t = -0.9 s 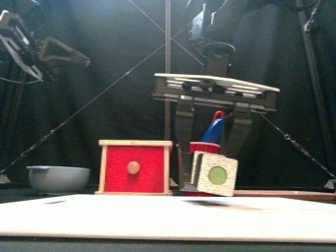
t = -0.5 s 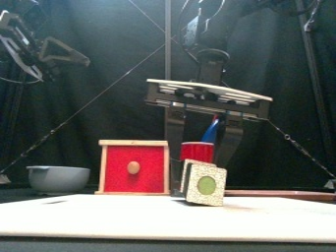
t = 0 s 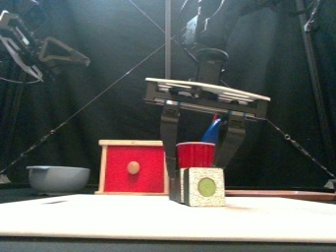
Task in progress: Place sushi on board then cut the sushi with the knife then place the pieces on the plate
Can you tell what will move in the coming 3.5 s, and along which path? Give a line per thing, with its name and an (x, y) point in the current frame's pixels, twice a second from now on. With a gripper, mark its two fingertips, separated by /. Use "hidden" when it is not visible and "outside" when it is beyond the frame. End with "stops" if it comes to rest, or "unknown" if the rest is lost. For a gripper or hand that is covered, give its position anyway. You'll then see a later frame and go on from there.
robot's left gripper: (82, 59)/(82, 59) (82, 59)/(82, 59) (82, 59)/(82, 59) (82, 60)/(81, 59) (84, 63)/(79, 55) (85, 67)/(80, 58) (85, 69)/(79, 60) (84, 72)/(78, 63)
robot's right gripper: (172, 160)/(215, 167) (168, 119)/(205, 129) (188, 77)/(212, 90) (202, 65)/(214, 74) (223, 97)/(221, 103) (220, 108)/(215, 109) (213, 116)/(208, 115) (210, 122)/(203, 121)

